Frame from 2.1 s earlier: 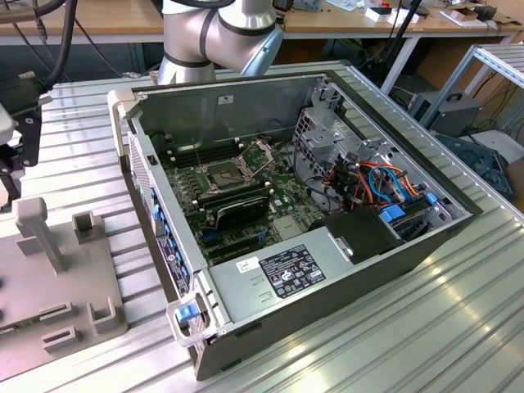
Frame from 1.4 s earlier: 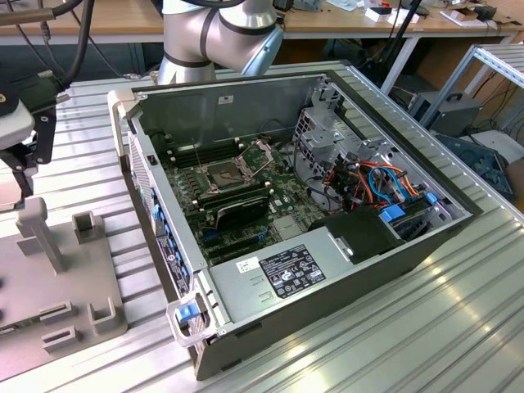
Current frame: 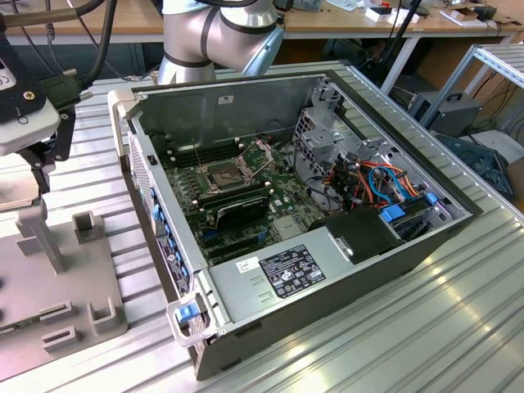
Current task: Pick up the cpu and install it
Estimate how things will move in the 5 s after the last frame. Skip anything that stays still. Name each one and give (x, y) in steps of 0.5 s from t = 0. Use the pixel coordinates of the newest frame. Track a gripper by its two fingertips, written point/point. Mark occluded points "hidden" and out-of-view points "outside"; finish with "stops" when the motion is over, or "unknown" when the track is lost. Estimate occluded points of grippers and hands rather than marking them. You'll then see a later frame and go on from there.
square silver CPU: (15, 191) (20, 190) (23, 189) (24, 189) (25, 189) (26, 189) (36, 187) (45, 185) (55, 183) (67, 181) (85, 177)
gripper: (43, 189)/outside (48, 188)/outside (51, 187)/outside (52, 187)/(0, 194) (52, 187)/(0, 194) (52, 187)/(1, 194) (54, 186)/(3, 194) (65, 184)/(14, 191) (76, 182)/(27, 189) (91, 179)/(44, 185) (107, 175)/(62, 182)

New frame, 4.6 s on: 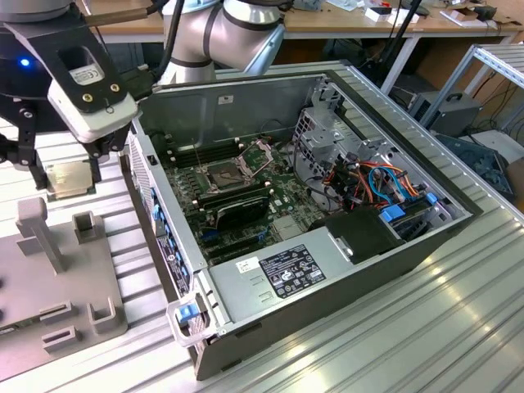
square silver CPU: (70, 180) (88, 177) (103, 174) (116, 171) (130, 168) (144, 166) (158, 163) (172, 160) (185, 157) (196, 155) (207, 153)
gripper: (94, 178)/(47, 185) (109, 175)/(64, 181) (126, 171)/(83, 177) (139, 169)/(97, 174) (151, 166)/(110, 172) (163, 164)/(124, 169) (178, 161)/(140, 166) (189, 158)/(152, 163) (201, 156)/(165, 161) (210, 154)/(175, 159) (222, 152)/(188, 156)

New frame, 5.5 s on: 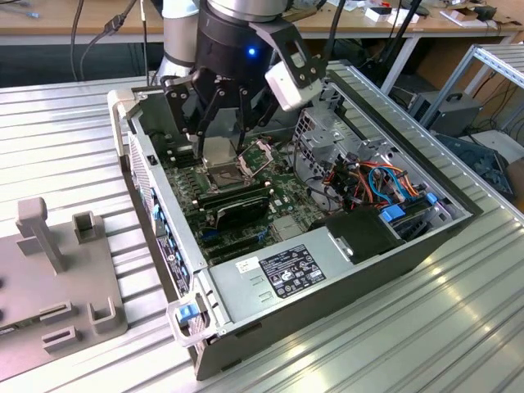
square silver CPU: (219, 151) (230, 149) (240, 147) (251, 145) (261, 143) (272, 141) (280, 139) (283, 139) (285, 139) (287, 138) (292, 138)
gripper: (232, 150)/(199, 154) (242, 148)/(210, 152) (252, 145)/(221, 149) (262, 143)/(232, 147) (272, 141)/(243, 145) (282, 139)/(253, 143) (290, 137)/(263, 141) (293, 137)/(265, 140) (293, 137)/(265, 140) (295, 136)/(268, 140) (301, 135)/(274, 139)

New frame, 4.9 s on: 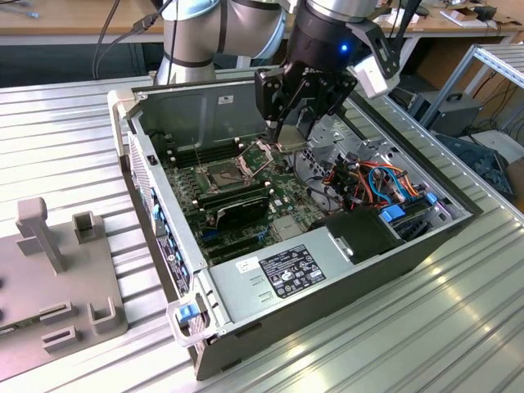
square silver CPU: (291, 138) (296, 138) (301, 137) (304, 136) (304, 136) (293, 139) (280, 141) (268, 140) (259, 138) (254, 139) (250, 140)
gripper: (300, 136)/(273, 139) (305, 135)/(278, 138) (311, 133)/(285, 136) (313, 133)/(287, 136) (313, 133)/(287, 136) (304, 135)/(278, 138) (292, 140)/(265, 143) (279, 138)/(253, 141) (268, 134)/(242, 137) (262, 135)/(238, 138) (261, 137)/(236, 140)

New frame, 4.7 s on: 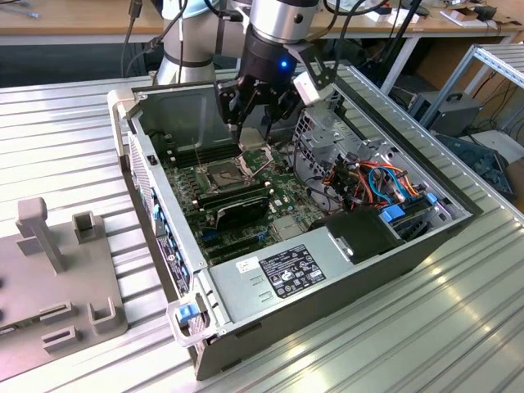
square silver CPU: (251, 139) (250, 140) (248, 142) (246, 143) (245, 144) (244, 145) (244, 145) (243, 144) (242, 143) stops
gripper: (261, 136)/(237, 139) (260, 138)/(236, 142) (260, 138)/(236, 142) (256, 140)/(232, 143) (256, 142)/(231, 144) (256, 144)/(230, 144) (255, 144)/(230, 144) (254, 143)/(229, 144) (251, 140)/(227, 142) stops

